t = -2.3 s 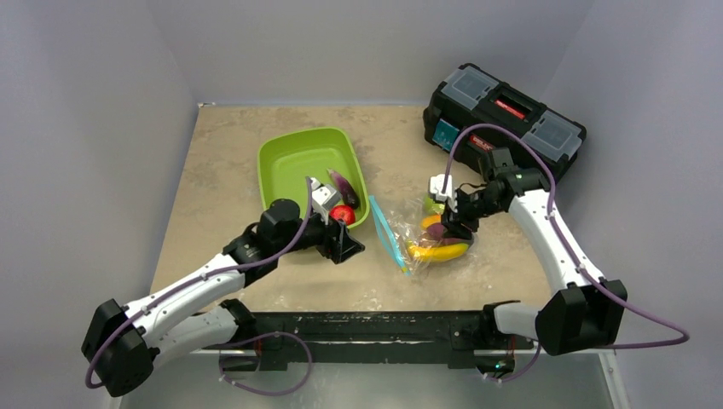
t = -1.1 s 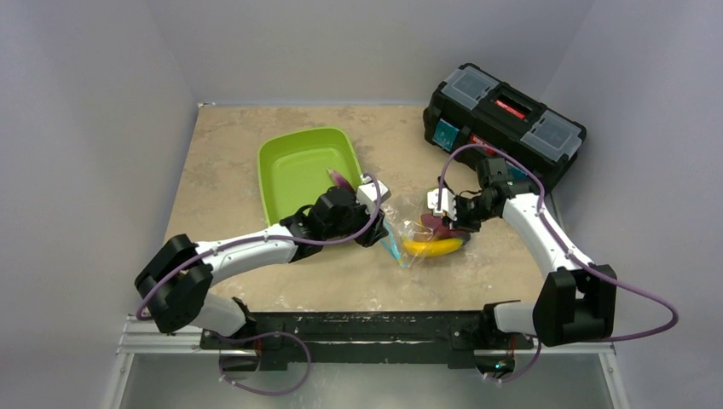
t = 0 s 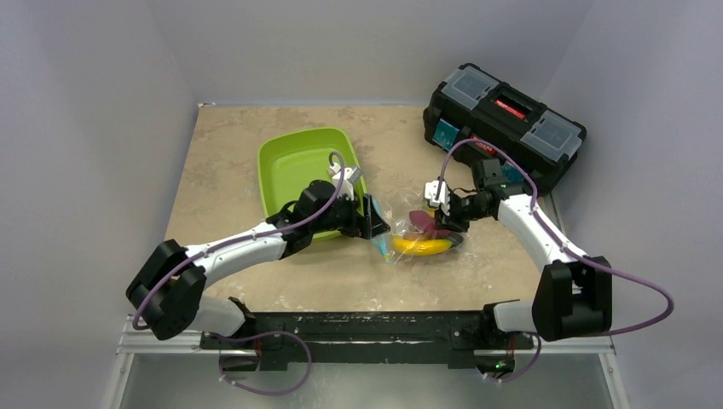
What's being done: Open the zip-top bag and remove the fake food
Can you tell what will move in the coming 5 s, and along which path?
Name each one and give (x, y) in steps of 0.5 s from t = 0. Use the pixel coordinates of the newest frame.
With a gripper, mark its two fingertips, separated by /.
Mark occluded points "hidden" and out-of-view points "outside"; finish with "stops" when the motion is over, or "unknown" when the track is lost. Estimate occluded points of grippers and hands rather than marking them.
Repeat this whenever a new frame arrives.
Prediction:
purple sweet potato: (426, 223) (415, 222) (406, 221) (399, 220) (400, 219) (401, 217) (400, 217) (397, 216) (400, 218) stops
yellow banana: (421, 246) (411, 246) (406, 247) (404, 247) (408, 246) (410, 247) (410, 251) (407, 253) (409, 254) (418, 256) (419, 256)
orange fake fruit: (437, 215) hidden hidden hidden hidden hidden (434, 221) (432, 223) (431, 226) (435, 230) (438, 227)
green fake fruit: hidden hidden hidden hidden (417, 197) (419, 198) (421, 199) hidden hidden (431, 202) (433, 202)
dark fake fruit: (453, 238) (445, 241) (440, 241) (438, 238) (440, 233) (442, 233) (443, 236) (439, 239) (441, 240) (450, 242) (450, 243)
robot's left gripper: (369, 222)/(389, 227) (375, 230)/(390, 232) (386, 234)/(389, 234) (392, 232)/(395, 233) (396, 228)/(399, 229) (383, 226)/(396, 231) (370, 230)/(387, 234) (378, 234)/(390, 236) (394, 234)/(396, 235) (393, 235)/(404, 241) (359, 222)/(373, 242)
robot's right gripper: (435, 227)/(435, 223) (426, 233)/(427, 225) (417, 226)/(418, 221) (408, 233)/(410, 221) (407, 224)/(409, 213) (410, 228)/(412, 216) (413, 225)/(415, 209) (406, 219)/(406, 216) (413, 211)/(413, 209) (422, 229)/(423, 220) (418, 233)/(417, 218)

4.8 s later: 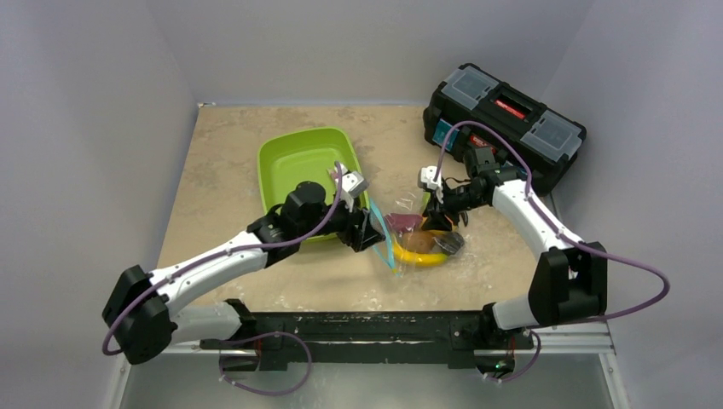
robot's left gripper: (370, 220)/(384, 236) (350, 226)/(362, 250) (355, 218)/(371, 247) (321, 211)/(347, 235) (334, 221)/(355, 245) (361, 215)/(377, 243) (374, 220)/(386, 252) (365, 223)/(379, 255) (333, 225)/(357, 252) (335, 228)/(357, 255) (363, 225)/(377, 249)
robot's right gripper: (422, 228)/(422, 217) (411, 239)/(406, 218) (389, 243)/(384, 219) (366, 232)/(374, 208) (373, 223)/(382, 205) (383, 213)/(384, 211) (380, 221)/(381, 220) (381, 233)/(385, 219) (372, 245)/(381, 219) (384, 233)/(389, 222) (387, 230)/(387, 229)

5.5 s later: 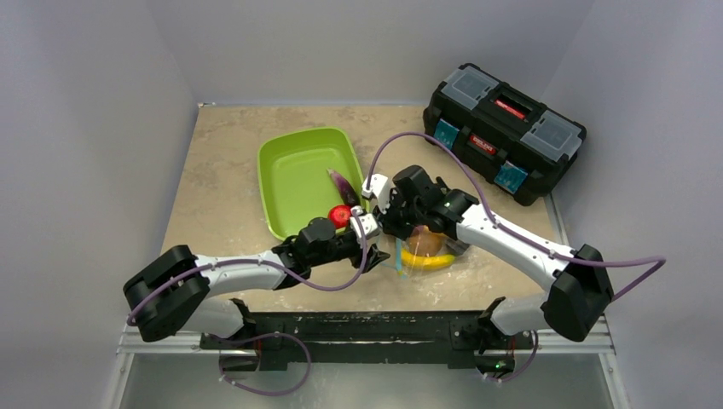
purple sweet potato: hidden hidden (404, 236) (407, 238) (408, 240) (409, 241) (408, 242) (408, 243) (406, 247) (402, 251) (398, 254)
yellow banana: (427, 261) (427, 263) (429, 265) (432, 268) (432, 270) (432, 271) (432, 269) (432, 275) (430, 276) stops
brown potato: (424, 243) (424, 247) (427, 251) (429, 255) (429, 257) (430, 258) (433, 254) (435, 259) stops
orange fake fruit: (432, 232) (437, 232) (443, 233) (445, 235) (447, 234) (448, 233) (451, 231) (448, 233) (446, 233) stops
robot's left gripper: (380, 233)/(390, 254) (387, 229)/(398, 252) (392, 235)/(402, 263) (391, 233)/(401, 262) (391, 234)/(402, 263) (389, 237)/(401, 264) (387, 240)/(399, 267) (388, 241)/(400, 268) (378, 246)/(390, 273) stops
robot's right gripper: (384, 231)/(385, 229) (390, 232)/(391, 231) (400, 246)/(400, 245) (405, 258)/(405, 256) (411, 264)/(407, 252) (417, 249)/(415, 225) (416, 243)/(417, 229) (414, 249)/(413, 240) (410, 251)/(408, 244) (407, 257)/(404, 250) (404, 256)/(402, 250)

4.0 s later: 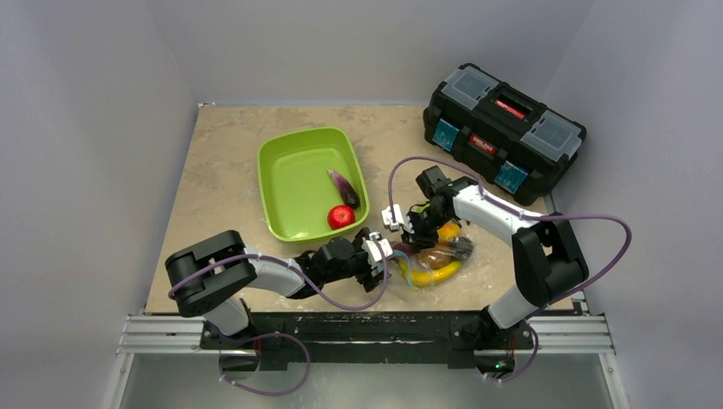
clear zip-top bag with blue seal: (433, 250) (430, 252) (428, 253) (427, 254) (427, 254) (426, 255) (425, 256) (421, 257) stops
purple sweet potato: (406, 247) (402, 251) (398, 254) (395, 254) (393, 254) (390, 256) (380, 262) (359, 255) (333, 228) (318, 208) (312, 202)
robot's left gripper: (379, 246)/(391, 273) (379, 246)/(390, 272) (381, 247)/(393, 269) (383, 248)/(392, 261) (386, 253)/(391, 261) (378, 251)/(384, 262) (368, 257)/(375, 268) (346, 260)/(352, 272) (319, 231)/(328, 242) (304, 209)/(317, 213) (301, 207)/(314, 206)

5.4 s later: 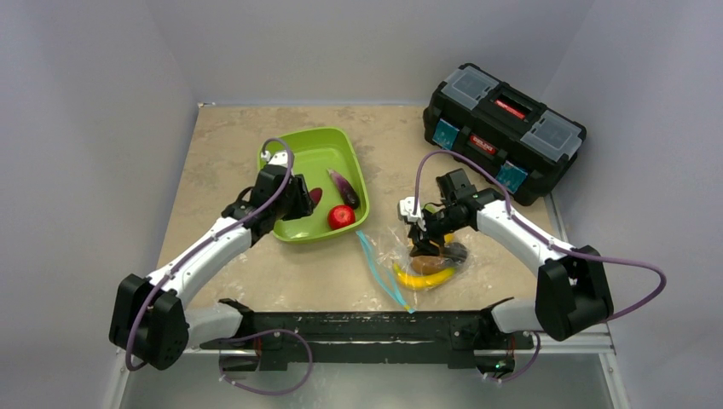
purple sweet potato: (311, 202) (305, 220) (318, 213) (323, 207) stops
brown potato: (427, 264) (427, 264) (427, 264) (426, 263) (425, 263) (421, 262) (413, 258) (408, 257) stops
orange fake fruit: (439, 237) (439, 237) (439, 237) (426, 241) (430, 239) (432, 237) (429, 234) (416, 236) stops
green fake fruit: (427, 216) (427, 216) (427, 216) (427, 216) (426, 217) (425, 217) (421, 214) (415, 212) stops
robot's left gripper: (300, 206)/(313, 204) (296, 208)/(322, 202) (303, 208)/(329, 204) (307, 214)/(331, 212) (319, 232)/(337, 234) (349, 259)/(361, 266) (361, 268)/(373, 275) (366, 262)/(379, 269) (370, 257)/(384, 264) (374, 260)/(382, 263) (389, 257)/(390, 258)
robot's right gripper: (410, 254)/(408, 238) (410, 254)/(407, 238) (411, 256)/(408, 240) (419, 262)/(414, 244) (432, 265)/(429, 253) (437, 267)/(436, 260) (432, 259)/(432, 256) (422, 255)/(421, 253) (421, 251)/(420, 247) (421, 253)/(420, 249) (416, 258)/(414, 252)

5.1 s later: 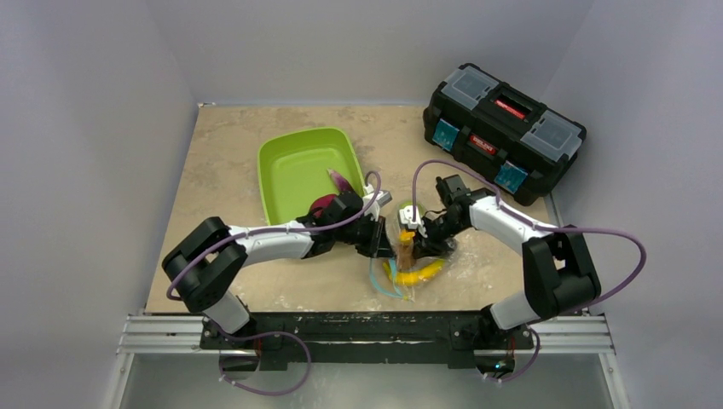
brown potato: (407, 256) (419, 255) (418, 254) (412, 253) (405, 252) (393, 252) (391, 250) stops
dark fake fruit: (444, 245) (451, 245) (452, 243) (452, 242) (453, 241) (450, 240) (448, 239) (445, 235) stops
robot's left gripper: (395, 255)/(396, 256) (407, 252)/(409, 253) (395, 247)/(409, 254) (359, 232)/(378, 249) (351, 243)/(369, 272) (361, 244)/(372, 276) (373, 243)/(385, 272) (363, 245)/(378, 270) (362, 249)/(375, 272) (366, 247)/(380, 269) (369, 250)/(380, 268)
robot's right gripper: (413, 258)/(412, 252) (426, 256)/(424, 241) (424, 264)/(417, 244) (418, 260)/(411, 241) (416, 258)/(410, 244) (411, 261)/(406, 251) (406, 258)/(401, 247) (404, 249)/(400, 237) (403, 239)/(397, 226) (411, 243)/(399, 222) (404, 244)/(394, 228)

